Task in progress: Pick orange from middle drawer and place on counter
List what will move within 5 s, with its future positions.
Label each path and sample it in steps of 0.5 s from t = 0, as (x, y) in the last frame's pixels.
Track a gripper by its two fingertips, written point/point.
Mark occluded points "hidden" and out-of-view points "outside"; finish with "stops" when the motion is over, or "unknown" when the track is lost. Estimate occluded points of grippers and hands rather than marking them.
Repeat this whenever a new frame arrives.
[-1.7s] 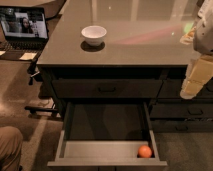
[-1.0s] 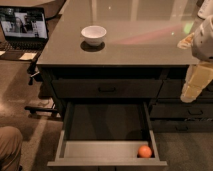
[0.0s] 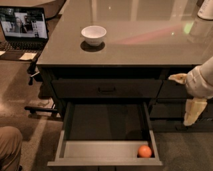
robot gripper: (169, 78)/(187, 125) (158, 91)/(181, 134) (153, 97)/(178, 137) (151, 99)/(176, 138) (147, 103)/(173, 140) (144, 109)/(168, 142) (140, 115)/(163, 145) (138, 117)/(161, 148) (136, 119)/(158, 149) (134, 121)/(156, 150) (132, 122)/(154, 152)

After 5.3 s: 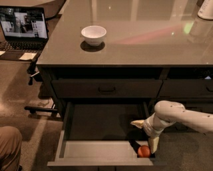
orange: (145, 152) (145, 152) (145, 152) (143, 151) (141, 150) (139, 148) (135, 144) (134, 144) (134, 143) (131, 134) (130, 124)
robot gripper: (131, 123)/(153, 153) (130, 125)/(151, 155) (130, 126)/(151, 156) (128, 130)/(149, 157) (126, 131)/(148, 158) (128, 135)/(145, 156) (129, 137)/(139, 152) (128, 137)/(138, 152) (128, 136)/(138, 151) (124, 127)/(136, 143) (121, 118)/(135, 134)

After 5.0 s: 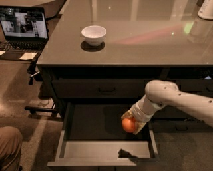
orange: (130, 124) (130, 109) (132, 96) (139, 86) (149, 72) (159, 57) (161, 45) (150, 39) (139, 39) (130, 41) (127, 43)
robot gripper: (121, 118)/(135, 134) (121, 101)/(136, 119) (123, 88)/(138, 107) (131, 78)/(143, 97) (141, 63)/(150, 84) (153, 47)/(158, 70) (157, 34)/(158, 58) (148, 30)/(146, 52) (139, 30)/(135, 51) (131, 34)/(124, 52) (128, 37)/(121, 54)

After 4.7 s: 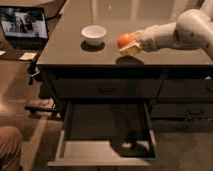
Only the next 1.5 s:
orange: (126, 42) (127, 44) (128, 46) (128, 47)
robot gripper: (128, 35)/(120, 53) (128, 38)/(121, 54) (129, 41)/(121, 55) (129, 43)/(121, 56)

